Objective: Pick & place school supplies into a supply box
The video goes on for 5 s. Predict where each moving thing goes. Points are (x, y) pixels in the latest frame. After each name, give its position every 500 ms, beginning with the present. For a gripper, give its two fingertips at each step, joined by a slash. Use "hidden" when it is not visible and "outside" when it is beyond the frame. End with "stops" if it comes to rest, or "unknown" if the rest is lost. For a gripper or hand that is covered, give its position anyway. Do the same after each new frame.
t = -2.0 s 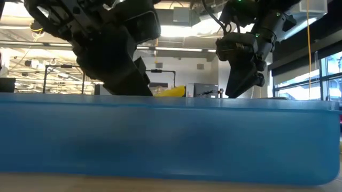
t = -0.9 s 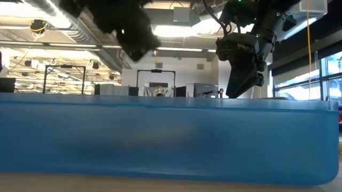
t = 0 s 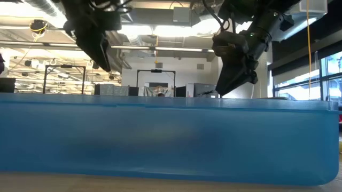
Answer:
light blue pen: hidden hidden hidden hidden hidden (113, 89) (119, 50) (148, 45) (152, 98) (153, 100) hidden
robot's left gripper: (110, 71)/(107, 69) (104, 98)/(100, 97) (98, 124)/(93, 124) (97, 127)/(93, 128) (90, 127)/(89, 127) (97, 98)/(96, 97) (99, 61)/(97, 59) (121, 62)/(119, 60) (108, 113)/(106, 112) (108, 115)/(104, 112) (109, 115)/(103, 111)

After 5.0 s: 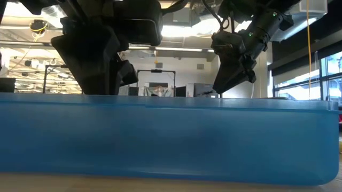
robot's left gripper: (109, 115)/(103, 111) (102, 80)/(93, 73) (133, 36)/(129, 30) (126, 50)/(123, 45) (130, 54)/(128, 51) stops
robot's right gripper: (214, 89)/(217, 92) (200, 76)/(204, 82) (209, 90)/(216, 93) (211, 96)/(223, 101) (210, 109)/(224, 113) (206, 120)/(221, 125) (213, 126)/(223, 127) (213, 130)/(216, 130) (211, 134)/(211, 132) stops

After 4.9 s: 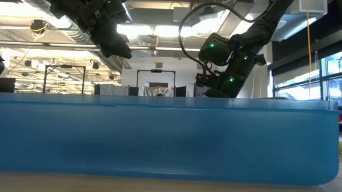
dark pen: hidden hidden hidden hidden (183, 95) (170, 57) (165, 63) (156, 94) hidden hidden hidden
robot's left gripper: (131, 56)/(130, 53) (131, 56)/(130, 53) (131, 56)/(130, 53) (131, 56)/(130, 53) (131, 56)/(130, 53) (128, 60)/(127, 57) (128, 61)/(127, 58) (126, 63)/(125, 60) (128, 62)/(127, 59) (131, 63)/(130, 61) (152, 84)/(148, 84)
robot's right gripper: (209, 133)/(210, 132) (209, 133)/(210, 132) (208, 132)/(209, 132) (205, 127)/(206, 127) (182, 95)/(182, 96) (169, 56)/(169, 60) (166, 65)/(167, 70) (157, 97)/(158, 102) (160, 101)/(161, 107) (159, 72)/(160, 88) (167, 63)/(169, 77)

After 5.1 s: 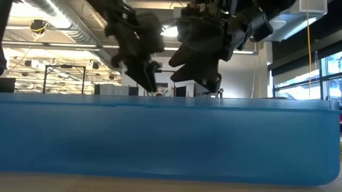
black pen: hidden hidden hidden hidden hidden hidden hidden (131, 78) (136, 49) (142, 72) (150, 89)
robot's left gripper: (155, 91)/(151, 90) (165, 110)/(159, 111) (170, 122)/(164, 124) (160, 129)/(156, 129) (150, 132)/(149, 132) (149, 132)/(148, 132) (145, 113)/(145, 113) (144, 80)/(143, 78) (163, 40)/(162, 36) (171, 67)/(170, 63) (168, 93)/(167, 90)
robot's right gripper: (171, 66)/(173, 80) (203, 69)/(205, 79) (198, 56)/(201, 66) (199, 56)/(201, 67) (199, 56)/(201, 67) (199, 57)/(201, 67) (202, 59)/(203, 68) (207, 69)/(208, 77) (211, 76)/(213, 82) (219, 79)/(221, 86) (274, 87)/(276, 95)

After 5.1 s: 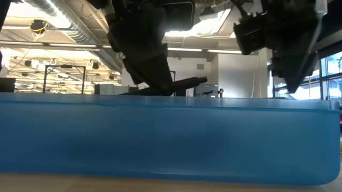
black pen: (152, 91) (154, 100) (156, 102) hidden hidden hidden hidden hidden hidden hidden hidden
robot's left gripper: (169, 93)/(168, 89) (166, 105)/(166, 102) (170, 109)/(169, 104) (171, 109)/(169, 104) (175, 110)/(174, 106) (176, 110)/(175, 106) (176, 109)/(175, 106) (175, 110)/(175, 106) (172, 111)/(171, 107) (138, 108)/(135, 104) (120, 41)/(115, 35)
robot's right gripper: (289, 84)/(291, 94) (314, 71)/(313, 85) (304, 80)/(304, 91) (319, 119)/(319, 126) (323, 150)/(324, 152) (324, 159)/(325, 157) (324, 157)/(325, 156) (325, 150)/(326, 149) (300, 138)/(302, 138) (282, 126)/(284, 126) (199, 73)/(201, 75)

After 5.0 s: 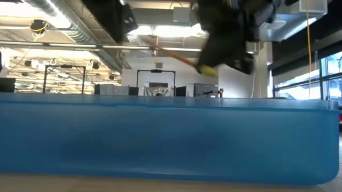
orange pencil with yellow eraser cap: (181, 58) (166, 49) (179, 88) (187, 119) (190, 141) stops
robot's left gripper: (120, 41)/(115, 35) outside outside outside outside outside (58, 25)/(47, 17) (41, 48)/(27, 38) (36, 75)/(20, 65) (15, 82)/outside (8, 84)/outside
robot's right gripper: (199, 73)/(201, 75) (194, 66)/(194, 71) (226, 125)/(226, 129) (245, 123)/(242, 132) (230, 102)/(228, 114) (169, 56)/(169, 69) (160, 50)/(159, 62) (159, 53)/(157, 64) (165, 64)/(164, 75) (163, 66)/(162, 76) (172, 79)/(171, 89)

